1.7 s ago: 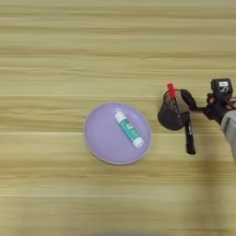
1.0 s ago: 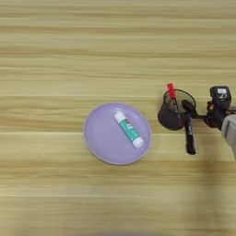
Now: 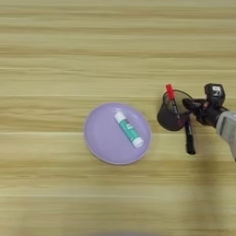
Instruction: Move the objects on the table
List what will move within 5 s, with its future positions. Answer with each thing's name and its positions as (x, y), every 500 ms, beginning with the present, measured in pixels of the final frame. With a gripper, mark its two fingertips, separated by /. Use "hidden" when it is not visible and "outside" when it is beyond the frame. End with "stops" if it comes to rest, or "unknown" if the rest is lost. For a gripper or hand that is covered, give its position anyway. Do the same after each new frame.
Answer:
black mesh pen holder: (175, 110) (174, 111) (174, 112) (173, 115) (171, 118) (170, 123) (171, 126) (171, 127) stops
red-capped marker: (174, 105) (172, 107) (171, 110) (170, 114) (168, 117) (167, 121) (167, 124) (169, 123) stops
robot gripper: (183, 100)/(193, 99) (185, 101)/(190, 100) (186, 102)/(189, 101) (186, 105)/(188, 103) (184, 108)/(187, 107) (183, 112)/(185, 111) (183, 115)/(185, 113) (182, 118)/(187, 116) (179, 119)/(189, 117) (175, 117)/(192, 116) (172, 114)/(197, 114)

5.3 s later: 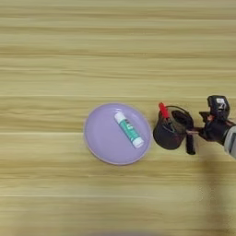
red-capped marker: (170, 123) (170, 123) (170, 123) (170, 123) (170, 123) (169, 123) (168, 124) (166, 124) (165, 124) (166, 119) (170, 112)
robot gripper: (172, 112)/(199, 112) (175, 105)/(203, 104) (161, 103)/(188, 95) (158, 105)/(180, 98) (156, 107)/(171, 101) (155, 108)/(166, 104) (156, 108)/(165, 104) (157, 108)/(164, 105) (157, 107)/(163, 104) (157, 102)/(164, 99) (162, 96)/(169, 93)

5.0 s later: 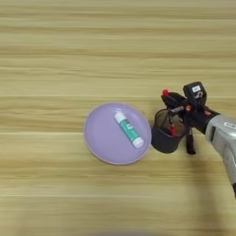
red-capped marker: (170, 112) (171, 106) (168, 98) (151, 96) (129, 108) (120, 123) (117, 130) (115, 134) (109, 140) stops
robot gripper: (162, 96)/(169, 93) (164, 89)/(170, 86) (161, 80)/(168, 76) (144, 78)/(152, 74) (122, 89)/(129, 85) (113, 105)/(120, 101) (110, 110)/(116, 107) (107, 115)/(115, 111) (105, 118)/(115, 113) (102, 118)/(120, 109) (104, 119)/(128, 109)

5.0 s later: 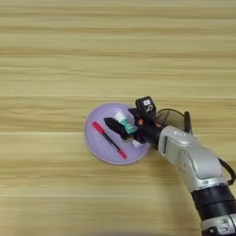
robot gripper: (104, 119)/(128, 109) (105, 118)/(129, 107) (125, 102)/(151, 92) (172, 84)/(203, 79) (210, 91)/(234, 91) (207, 111)/(234, 110) (196, 127)/(225, 124) (187, 134)/(214, 128) (184, 136)/(210, 128) (184, 138)/(209, 129) (186, 138)/(210, 129)

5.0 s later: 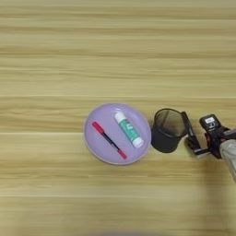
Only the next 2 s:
robot gripper: (186, 138)/(210, 129) (185, 138)/(204, 131) (185, 138)/(197, 133) stops

